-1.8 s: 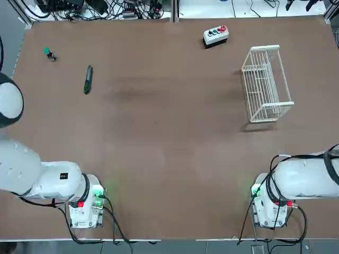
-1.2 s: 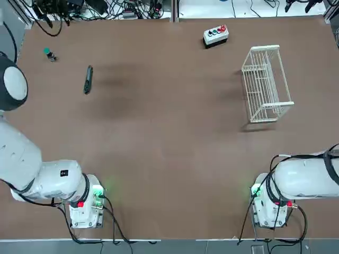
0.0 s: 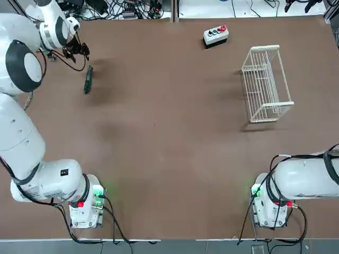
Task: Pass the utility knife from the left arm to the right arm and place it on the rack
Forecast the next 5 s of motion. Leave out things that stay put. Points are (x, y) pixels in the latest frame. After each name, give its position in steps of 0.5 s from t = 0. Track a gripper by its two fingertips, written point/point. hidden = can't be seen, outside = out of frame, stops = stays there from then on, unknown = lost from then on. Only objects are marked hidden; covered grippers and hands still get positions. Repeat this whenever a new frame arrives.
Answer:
green utility knife: (88, 79) (88, 79) (88, 79) (88, 79) (88, 79) (88, 75) (90, 66) (103, 50) (119, 40) (142, 34) (165, 41)
left gripper: (75, 62)/(88, 59) (79, 70)/(92, 68) (81, 73)/(93, 70) (83, 75)/(93, 72) (85, 75)/(92, 74) (86, 71)/(91, 70) (87, 62)/(92, 61) (98, 48)/(103, 45) (114, 42)/(117, 37) (136, 40)/(137, 32) (158, 48)/(159, 40)
right gripper: (286, 12)/(306, 13) (286, 12)/(306, 13) (285, 12)/(305, 13) (284, 13)/(305, 13) (284, 13)/(304, 14) (283, 14)/(303, 15) (281, 15)/(301, 15) (272, 17)/(292, 15) (258, 17)/(274, 10) (240, 19)/(251, 5) (209, 22)/(217, 5)

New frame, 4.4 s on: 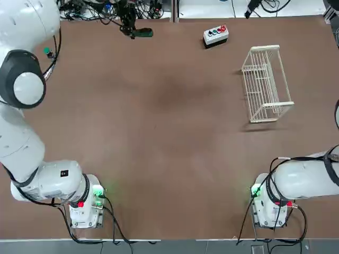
green utility knife: (137, 32) (160, 40) (168, 35) (169, 32) (170, 30) (170, 30) (171, 30) (171, 29) (171, 28) (177, 25) (194, 23)
left gripper: (132, 38)/(133, 31) (154, 46)/(155, 39) (160, 42)/(161, 34) (161, 40)/(162, 32) (162, 38)/(163, 30) (163, 38)/(164, 30) (163, 39)/(164, 30) (163, 38)/(164, 28) (162, 38)/(164, 25) (157, 36)/(160, 18) (136, 28)/(141, 11)
right gripper: (247, 18)/(258, 5) (215, 21)/(224, 5) (194, 34)/(201, 17) (182, 39)/(188, 21) (177, 41)/(182, 23) (175, 36)/(179, 26) (175, 35)/(179, 26) (176, 34)/(179, 25) (177, 33)/(179, 24) (181, 30)/(184, 21) (196, 28)/(198, 19)

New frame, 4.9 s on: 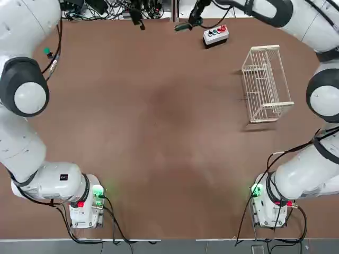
green utility knife: (189, 24) (218, 17) (249, 21) (269, 34) (274, 50) (271, 60) (269, 64) (268, 67) (266, 71) stops
left gripper: (143, 30)/(147, 12) (109, 20)/(117, 9) (77, 14)/(91, 8) (57, 12)/(75, 8) (48, 12)/(68, 9) (45, 11)/(66, 9) stops
right gripper: (191, 29)/(193, 21) (219, 22)/(220, 13) (249, 25)/(250, 18) (269, 38)/(271, 32) (273, 53)/(276, 47) (270, 63)/(272, 57) (268, 67)/(271, 62) (265, 70)/(270, 66) (264, 76)/(269, 71) (264, 77)/(270, 73) (262, 76)/(272, 75)

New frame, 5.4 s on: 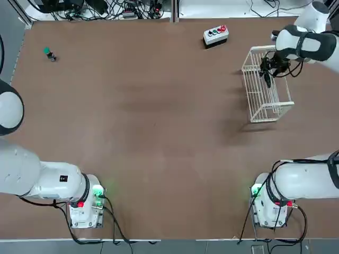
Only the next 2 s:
right gripper: (261, 76)/(274, 77) (274, 55)/(289, 57) (286, 33)/(304, 35) (293, 19)/(313, 19) outside

